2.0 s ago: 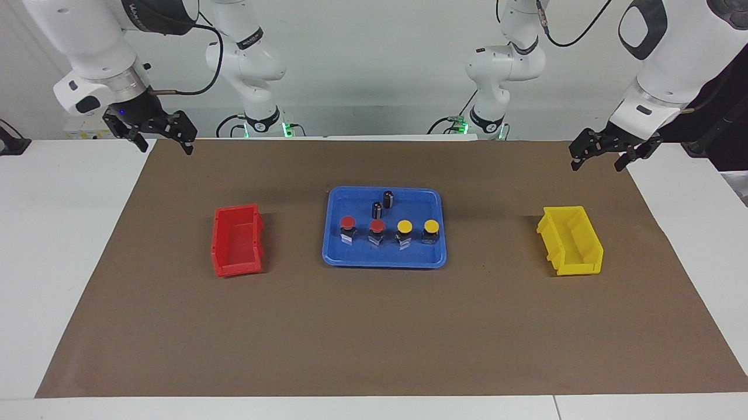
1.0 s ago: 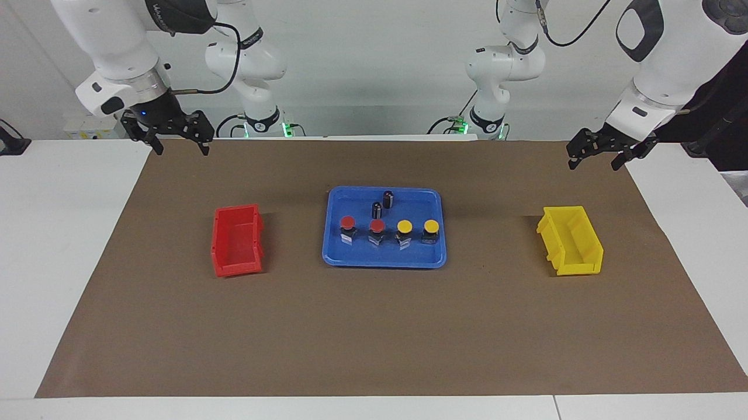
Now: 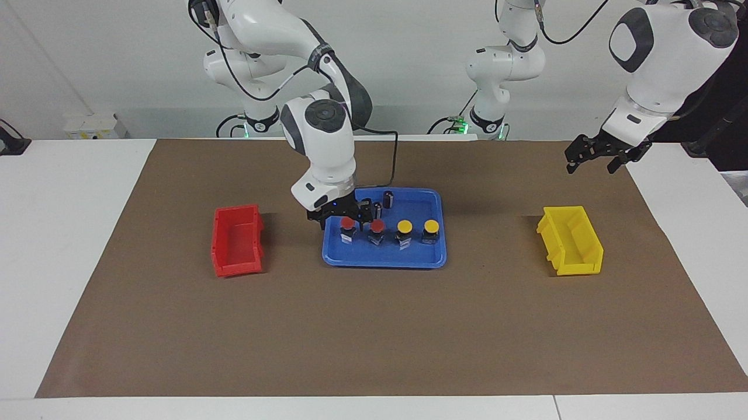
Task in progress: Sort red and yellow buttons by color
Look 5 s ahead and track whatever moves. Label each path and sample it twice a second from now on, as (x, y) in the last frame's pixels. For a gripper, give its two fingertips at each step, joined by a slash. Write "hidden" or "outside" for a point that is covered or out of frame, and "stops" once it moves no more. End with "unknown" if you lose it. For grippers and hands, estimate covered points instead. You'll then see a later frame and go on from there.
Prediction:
red push button: (347, 230) (347, 230) (347, 230) (341, 228) (314, 222) (227, 207) (232, 222) (238, 227) stops
yellow push button: (430, 231) (430, 231) (430, 231) (430, 231) (430, 231) (430, 231) (430, 231) (430, 231) (435, 229) (469, 221) (558, 220)
robot's left gripper: (572, 170)/(610, 170) (570, 170)/(607, 169) (569, 171)/(606, 170) (569, 172)/(606, 172) (520, 193)/(556, 192) (435, 222)/(465, 219) (431, 227)/(455, 225) (425, 228)/(449, 227) (423, 232)/(439, 231) (450, 221)/(465, 219) (564, 215)/(580, 213)
robot's right gripper: (324, 228)/(359, 229) (333, 228)/(366, 230) (333, 227)/(360, 228) (339, 226)/(354, 227) (307, 218)/(323, 219) (210, 204)/(227, 203) (221, 219)/(236, 217) (229, 226)/(244, 224) (223, 225)/(245, 221) (214, 214)/(244, 210) (314, 218)/(343, 218)

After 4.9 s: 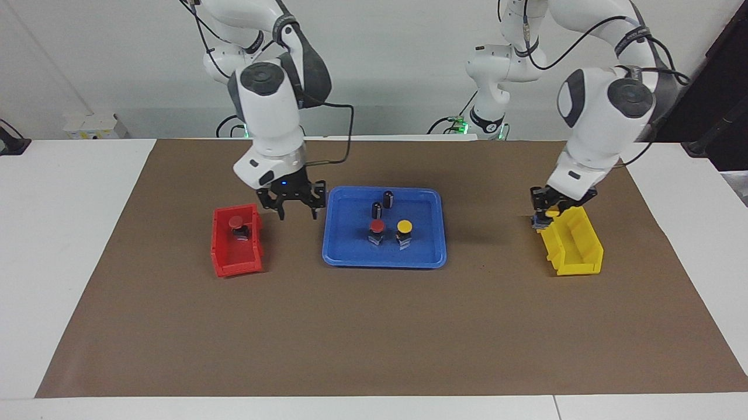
red push button: (376, 232) (376, 232) (376, 232) (370, 233) (330, 232) (244, 221) (233, 236) (234, 245) (238, 249) stops
yellow push button: (546, 219) (590, 223) (571, 229) stops
yellow push button: (403, 233) (403, 233) (403, 233) (403, 233) (403, 233) (403, 233) (403, 233) (403, 233) (404, 234) (445, 225) (548, 238)
robot's left gripper: (542, 215)/(557, 214) (587, 221)/(601, 220) (567, 227)/(581, 226) (562, 232)/(578, 230) (576, 218)/(602, 216) (494, 218)/(524, 211) (415, 223)/(444, 218) (394, 231)/(421, 227) (398, 233)/(411, 230) (438, 226)/(453, 221) (560, 233)/(575, 230)
robot's right gripper: (284, 218)/(314, 217) (361, 222)/(388, 223) (368, 228)/(392, 228) (370, 231)/(385, 231) (325, 229)/(341, 230) (227, 218)/(244, 216) (221, 233)/(237, 229) (225, 243)/(240, 240) (229, 248)/(244, 245) (224, 248)/(247, 242) (193, 207)/(230, 200)

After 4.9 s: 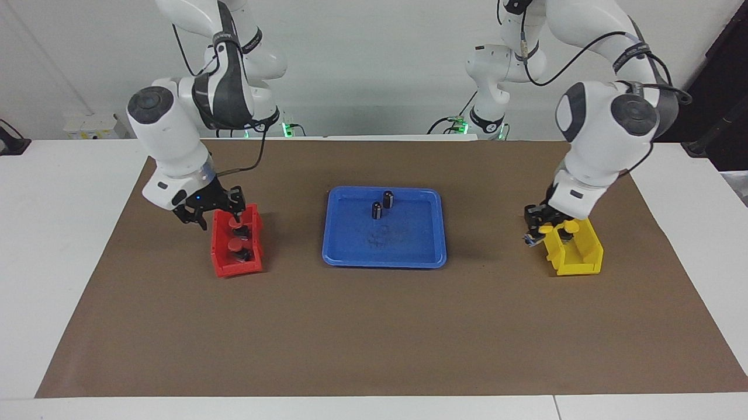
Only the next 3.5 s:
yellow push button: (539, 234) (577, 246) stops
robot's left gripper: (536, 231)/(551, 229) (576, 244)/(591, 242) (580, 246)/(596, 246) (571, 250)/(586, 251) (568, 250)/(589, 251) (570, 250)/(593, 251) (578, 246)/(611, 244) (588, 210)/(627, 210)
robot's right gripper: (205, 226)/(236, 220) (165, 158)/(208, 152) (141, 160)/(184, 157) stops

